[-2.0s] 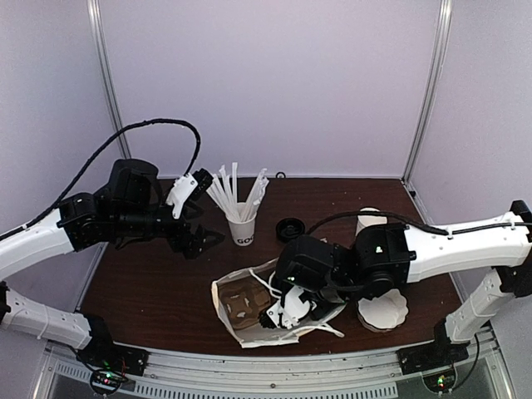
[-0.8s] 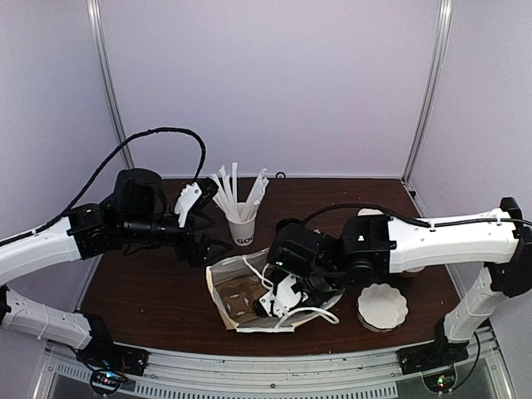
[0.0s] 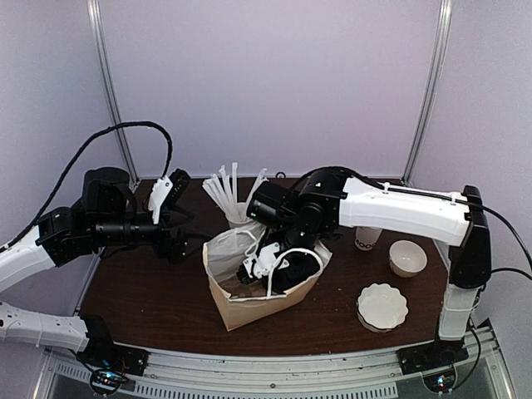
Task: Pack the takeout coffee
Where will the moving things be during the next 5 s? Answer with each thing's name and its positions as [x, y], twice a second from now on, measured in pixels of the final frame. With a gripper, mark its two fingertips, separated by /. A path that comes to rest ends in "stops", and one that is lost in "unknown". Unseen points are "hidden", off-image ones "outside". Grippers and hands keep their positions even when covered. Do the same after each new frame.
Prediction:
brown paper bag: [265, 274] [262, 275] [260, 275] [259, 274] [259, 272] [262, 267] [271, 273] [277, 298] [280, 303] [283, 302] [281, 287]
brown cardboard cup carrier: [259, 291] hidden hidden hidden hidden hidden [268, 276] hidden hidden [285, 330] [279, 315]
coffee cup with black lid: hidden hidden hidden hidden hidden hidden [288, 268] [298, 304] [299, 305] [301, 307] [298, 298]
robot's left gripper: [195, 217]/[212, 240] [200, 209]/[217, 230] [210, 212]/[227, 229] [213, 228]/[225, 240] [213, 229]/[222, 240] [215, 230]/[226, 243] [222, 230]/[226, 235] [230, 231]/[230, 231] [210, 215]/[223, 227] [235, 255]/[250, 268] [261, 244]/[261, 244]
robot's right gripper: [290, 287]/[277, 261] [284, 287]/[274, 263] [282, 287]/[275, 262] [281, 285]/[276, 261] [280, 286]/[275, 260] [276, 282]/[272, 246] [280, 280]/[272, 240] [278, 293]/[262, 252] [286, 283]/[269, 240] [292, 268]/[278, 223] [319, 222]/[312, 175]

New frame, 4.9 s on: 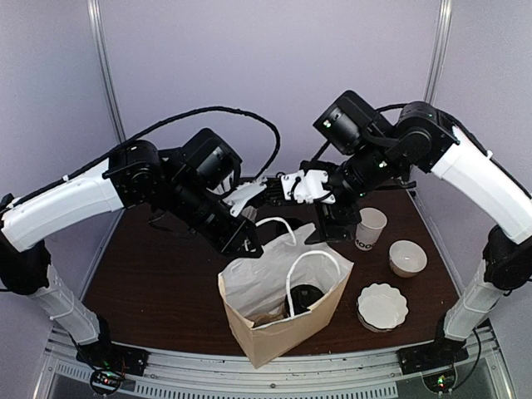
brown paper bag: [283, 297] [271, 258] [264, 251] stops
brown cardboard cup carrier: [283, 326] [268, 284] hidden hidden hidden hidden hidden hidden hidden hidden hidden
coffee cup with black lid: [303, 309] [285, 266] [280, 257] stops
white wrapped straw: hidden hidden hidden [229, 207] [229, 207] [229, 207] [229, 207] [228, 206] [218, 188] [196, 153] [225, 229]
robot's left gripper: [260, 253]/[260, 254] [250, 215]/[250, 215] [240, 200]/[255, 213] [177, 172]/[193, 177] [202, 184]/[209, 183] [199, 182]/[208, 181] [206, 179]/[214, 178] [213, 180]/[214, 180] [207, 154]/[207, 154] [149, 100]/[149, 100] [185, 150]/[185, 150]
robot's right gripper: [308, 242]/[298, 194] [347, 192]/[349, 153] [348, 195]/[351, 158] [351, 189]/[358, 157] [349, 191]/[358, 161] [349, 192]/[357, 162] [348, 192]/[356, 163] [348, 194]/[356, 164] [348, 193]/[356, 163] [349, 192]/[358, 162] [350, 190]/[360, 160]

